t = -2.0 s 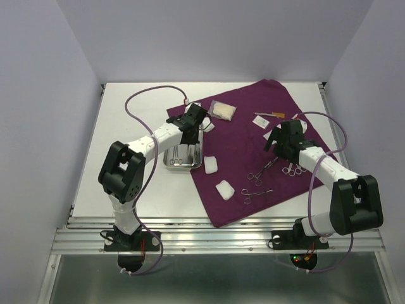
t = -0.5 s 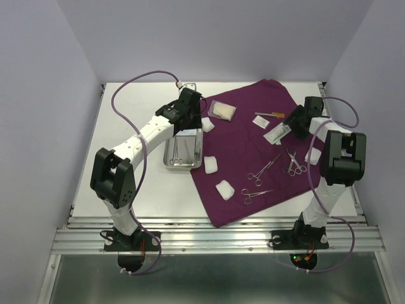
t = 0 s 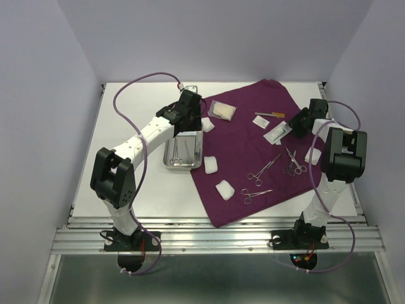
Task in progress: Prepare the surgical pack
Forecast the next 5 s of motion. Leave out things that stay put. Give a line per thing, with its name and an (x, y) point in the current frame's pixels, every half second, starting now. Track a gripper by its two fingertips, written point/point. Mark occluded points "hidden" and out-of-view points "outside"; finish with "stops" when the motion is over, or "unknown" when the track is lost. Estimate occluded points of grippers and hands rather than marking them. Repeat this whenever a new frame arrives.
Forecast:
long white sealed packet: (277, 133) (275, 131) (268, 134) (261, 139) (254, 144) (247, 149) (240, 154) (235, 158) stops
left gripper: (187, 130)/(201, 130) (187, 130)/(202, 130) (187, 130)/(202, 130) (193, 134)/(209, 134) (199, 137)/(216, 138) (205, 141)/(223, 142) (211, 145)/(230, 146) (217, 149)/(235, 150) (223, 152)/(234, 153) (227, 153)/(234, 153) (228, 149)/(233, 148)
right gripper: (287, 123)/(294, 132) (287, 127)/(289, 129) (276, 122)/(278, 123) (275, 125)/(279, 128) (275, 129)/(280, 133) (274, 133)/(281, 138) (274, 137)/(282, 143) (273, 140)/(283, 146) stops

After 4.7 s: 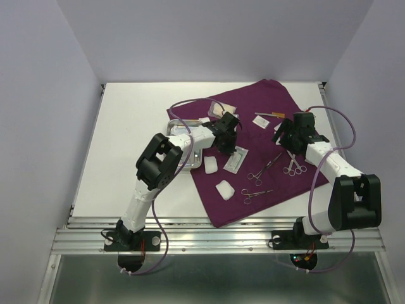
left gripper: (229, 154)/(234, 153) (227, 145)/(232, 145) (226, 139)/(231, 139) (224, 148)/(234, 151) (223, 150)/(234, 153) (223, 145)/(232, 147) (223, 139)/(230, 141) (222, 140)/(228, 142) (217, 149)/(227, 152) (216, 152)/(227, 156) (218, 147)/(228, 150)
right gripper: (273, 140)/(283, 146) (273, 140)/(283, 146) (273, 140)/(283, 147) (269, 143)/(280, 149) (267, 145)/(279, 152) (267, 146)/(279, 153) (267, 148)/(279, 155) (262, 151)/(272, 158) (248, 156)/(257, 162) (240, 158)/(246, 163) (240, 157)/(243, 159)

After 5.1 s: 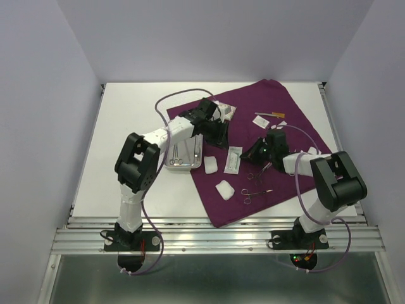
left gripper: (218, 146)/(228, 149) (195, 129)/(206, 128) (186, 122)/(198, 120) (190, 125)/(202, 124) (194, 129)/(206, 127) (198, 132)/(210, 130) (206, 142)/(217, 140) (213, 156)/(224, 155) (217, 157)/(226, 157) (221, 156)/(230, 158) (223, 156)/(233, 157)
right gripper: (240, 156)/(242, 158) (233, 141)/(243, 147) (231, 136)/(243, 143) (232, 141)/(243, 147) (233, 146)/(243, 151) (233, 150)/(244, 156) (233, 153)/(243, 157) (232, 156)/(241, 159) (231, 157)/(238, 160) stops

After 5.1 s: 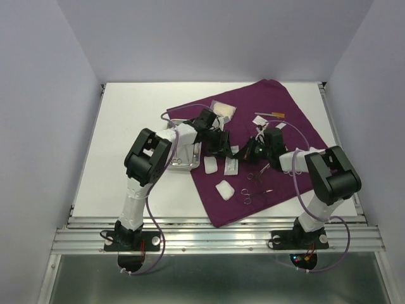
long white sealed packet: (232, 160) (234, 155) (235, 150) (236, 150) (236, 149) (236, 149) (231, 145) (205, 128) (187, 125) (186, 128) (185, 132)
left gripper: (224, 156)/(233, 157) (226, 149)/(235, 150) (228, 143)/(237, 143) (226, 145)/(235, 146) (230, 147)/(234, 146) (229, 147)/(236, 147) (227, 144)/(229, 143) (201, 129)/(203, 127) (183, 127)/(185, 124) (180, 129)/(182, 126) (178, 139)/(185, 122)
right gripper: (233, 156)/(236, 158) (235, 151)/(237, 153) (237, 146)/(239, 148) (237, 145)/(239, 147) (237, 145)/(239, 147) (237, 145)/(239, 147) (239, 142)/(245, 147) (247, 135)/(261, 144) (250, 138)/(267, 148) stops

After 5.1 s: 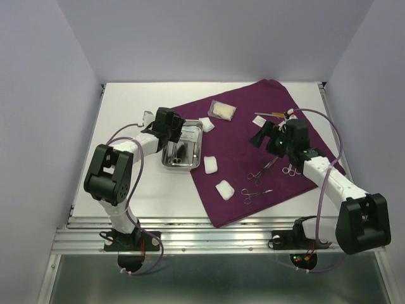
steel ring-handled forceps: (259, 174) (259, 174) (259, 174) (258, 173) (257, 172) (257, 172) (259, 172) (262, 173) (255, 165) (243, 159) (238, 157)
left gripper: (177, 142)/(185, 121) (182, 125)/(194, 112) (192, 129)/(204, 121) (192, 129)/(204, 121) (192, 129)/(204, 121) (192, 129)/(204, 121) (192, 129)/(204, 121) (192, 129)/(204, 121) (192, 129)/(204, 122) (197, 133)/(211, 128) (219, 142)/(235, 142)
right gripper: (250, 141)/(267, 150) (268, 146)/(279, 154) (262, 164)/(270, 169) (259, 169)/(266, 173) (257, 168)/(263, 171) (257, 167)/(262, 170) (258, 167)/(262, 169) (261, 168)/(265, 169) (254, 159)/(258, 160) (249, 145)/(262, 150) (265, 141)/(278, 148)

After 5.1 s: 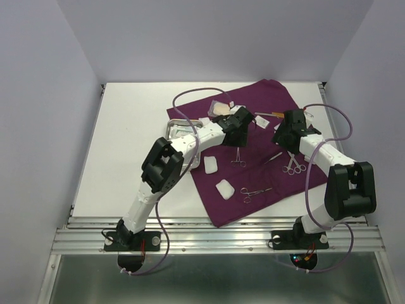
steel ring-handled forceps: (238, 157) (236, 155) (235, 153) (227, 152) (208, 153) (190, 154) (183, 153) stops
left gripper: (228, 146)/(245, 147) (231, 146)/(243, 147) (234, 146)/(241, 147) (228, 147)/(233, 147) (209, 148)/(215, 149) (190, 149)/(198, 150) (201, 161)/(210, 161) (227, 177)/(238, 176) (248, 191)/(260, 189) (249, 193)/(258, 191) (249, 195)/(256, 193)
right gripper: (273, 141)/(285, 149) (272, 143)/(285, 151) (272, 144)/(284, 152) (272, 146)/(283, 153) (270, 148)/(282, 155) (269, 151)/(280, 157) (275, 149)/(287, 157) (285, 145)/(298, 155) (293, 141)/(307, 154) stops

